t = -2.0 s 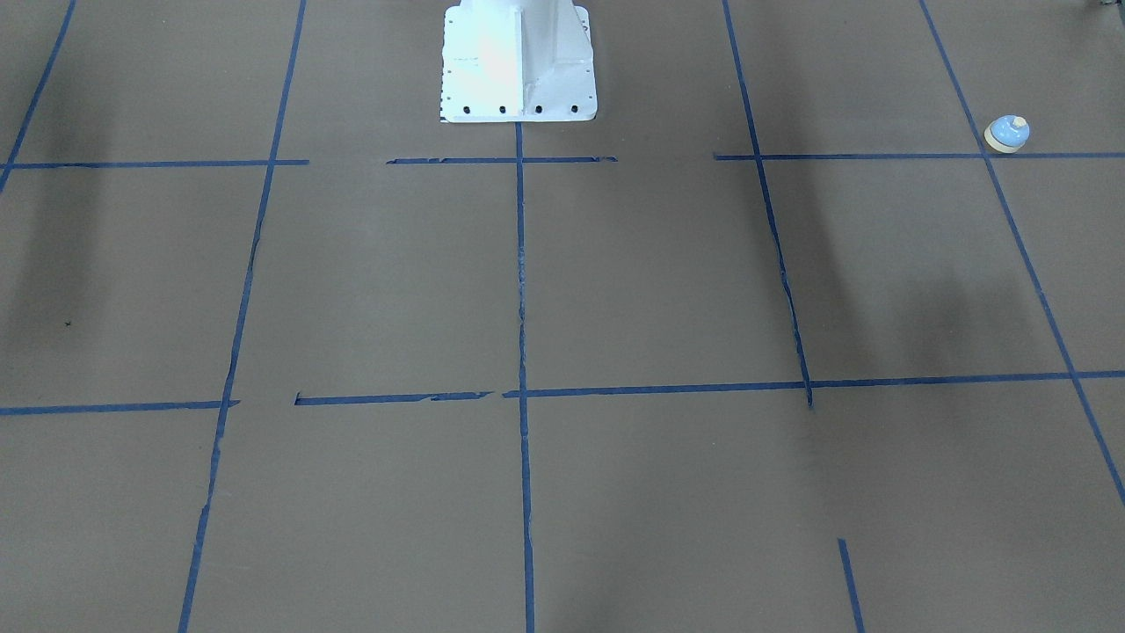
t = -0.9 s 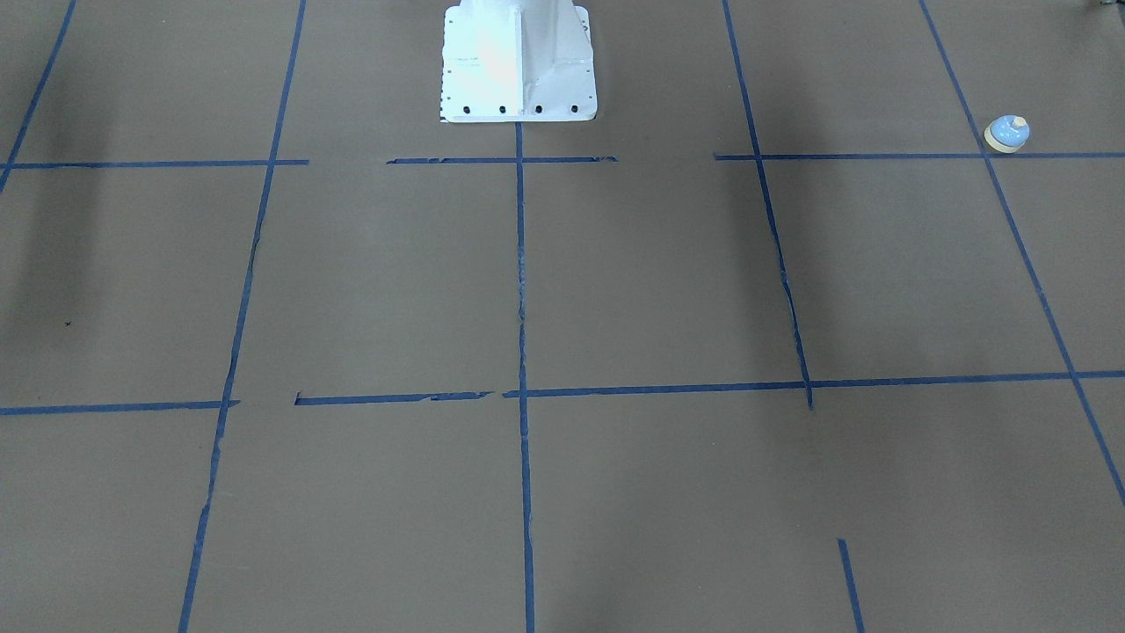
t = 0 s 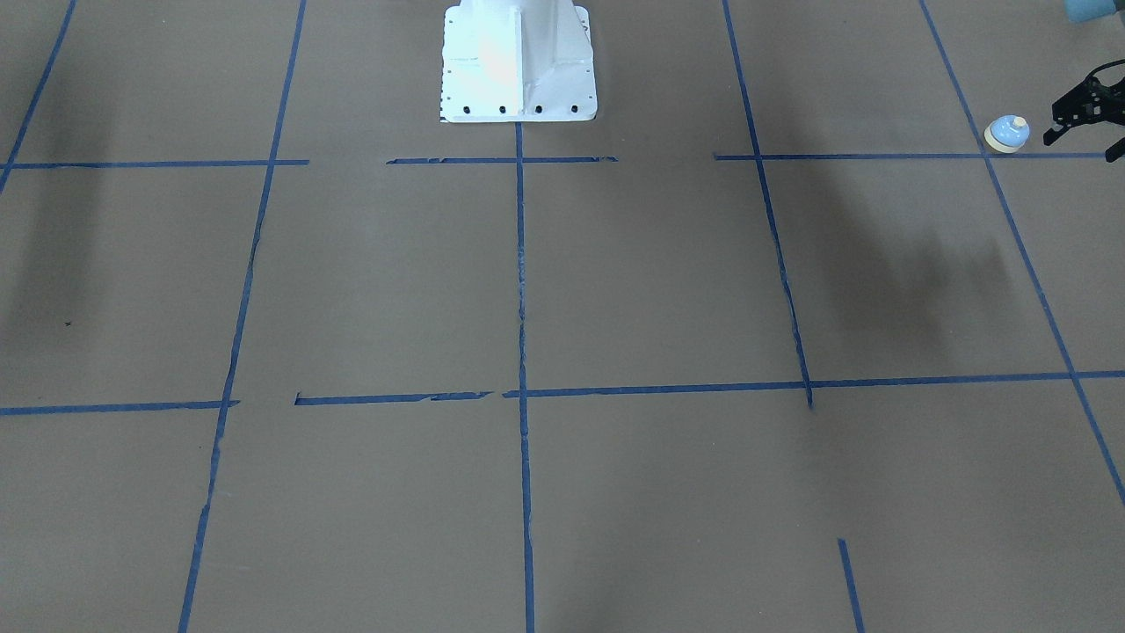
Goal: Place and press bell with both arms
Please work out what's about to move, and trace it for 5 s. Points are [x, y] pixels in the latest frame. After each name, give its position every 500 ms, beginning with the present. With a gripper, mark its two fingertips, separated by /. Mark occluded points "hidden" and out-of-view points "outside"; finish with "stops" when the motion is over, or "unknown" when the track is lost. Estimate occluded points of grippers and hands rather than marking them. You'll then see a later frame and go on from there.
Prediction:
light blue bell: [1007, 134] [1007, 134] [1007, 134] [1006, 134] [1005, 134] [1004, 134] [1004, 139] [1010, 176] [985, 215] [854, 256] [714, 299]
robot's left gripper: [1104, 159]/[1047, 144] [1065, 164]/[1015, 147] [1032, 159]/[983, 142] [1020, 150]/[971, 135] [1026, 141]/[977, 127] [1033, 138]/[983, 126] [1020, 142]/[985, 133] [1029, 169]/[992, 160] [1018, 231]/[977, 222] [918, 280]/[873, 272] [720, 281]/[674, 279]

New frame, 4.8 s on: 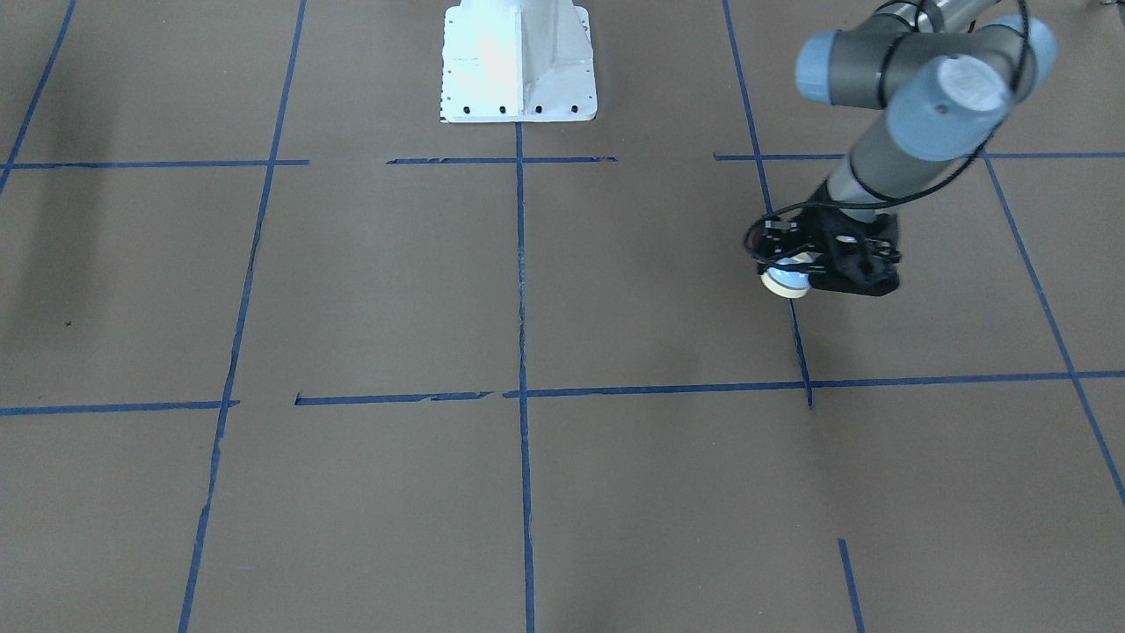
light blue bell: [787, 276] [640, 322] [565, 350] [548, 362] [531, 374] [531, 375] [531, 375] [531, 375] [531, 375] hidden hidden
robot's left gripper: [809, 277]/[764, 271] [643, 308]/[598, 312] [567, 355]/[523, 363] [544, 359]/[501, 369] [553, 351]/[490, 365] [636, 301]/[567, 309] [849, 272]/[778, 264] [1072, 234]/[996, 220] outside outside outside/[1120, 163]
robot's right gripper: outside outside outside outside outside outside outside [37, 218]/outside [255, 245]/[180, 259] [466, 285]/[395, 288] [552, 362]/[517, 358]

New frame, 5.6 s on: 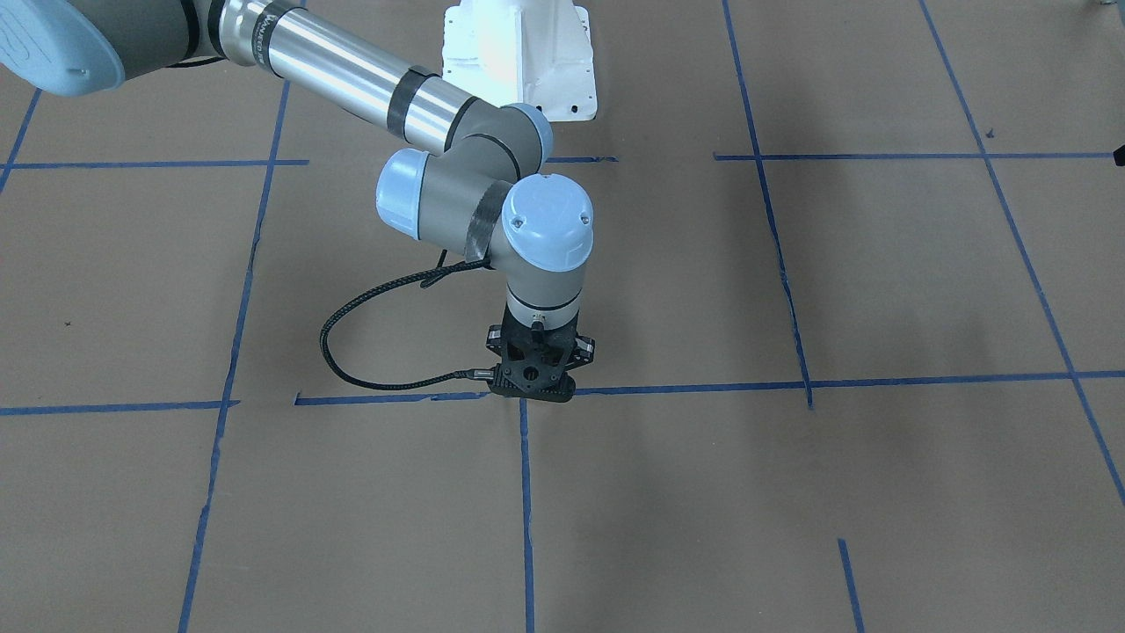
robot's right gripper: [539, 384]/[539, 384] [535, 380]/[535, 380] [531, 375]/[531, 375] [538, 372]/[538, 372] [524, 385]/[503, 382] [375, 369]/[303, 368] [142, 287]/[56, 298] outside outside outside outside

